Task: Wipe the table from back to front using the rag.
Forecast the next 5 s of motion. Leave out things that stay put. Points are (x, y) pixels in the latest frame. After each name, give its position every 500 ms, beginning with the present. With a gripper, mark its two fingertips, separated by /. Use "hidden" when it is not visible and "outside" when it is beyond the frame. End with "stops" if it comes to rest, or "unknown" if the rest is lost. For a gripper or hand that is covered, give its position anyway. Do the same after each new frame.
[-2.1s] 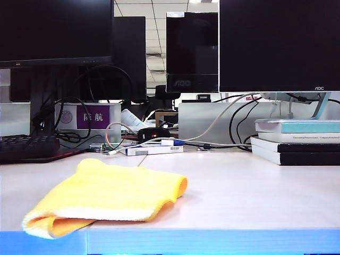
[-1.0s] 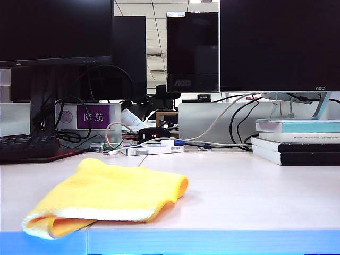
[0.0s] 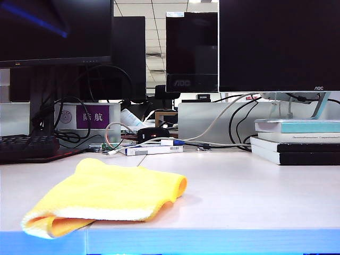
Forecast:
yellow rag: (104, 197) (104, 197) (104, 197) (108, 195) (115, 192) (119, 187) (123, 182) (134, 174) (152, 164) (158, 159) (157, 156)
robot's left gripper: (69, 35)/(71, 34) (83, 75)/(85, 74) (83, 149)/(108, 140) (93, 182)/(126, 173) (121, 205)/(124, 205) (120, 209)/(123, 209) (132, 197)/(135, 197) (106, 186)/(109, 186) (147, 175)/(149, 174) (153, 167)/(155, 167) (152, 163)/(154, 162)

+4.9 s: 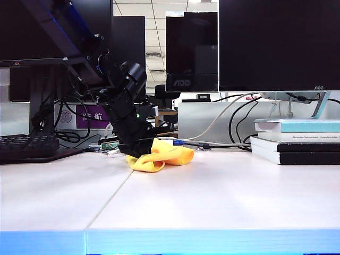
yellow rag: (157, 156) (155, 153) (154, 150) (153, 148) (153, 143) (156, 134) (153, 143) (148, 147) stops
robot's left gripper: (152, 163)/(154, 163) (152, 160)/(153, 160) (151, 157)/(152, 157) (152, 156)/(154, 156) (153, 120)/(163, 118) (158, 111)/(159, 111) (152, 108)/(177, 98) (170, 97)/(171, 96) (177, 52)/(179, 51) outside outside
robot's right gripper: outside outside outside outside outside outside (228, 1)/(228, 1) (202, 48)/(202, 48) outside outside (323, 22)/(323, 22)

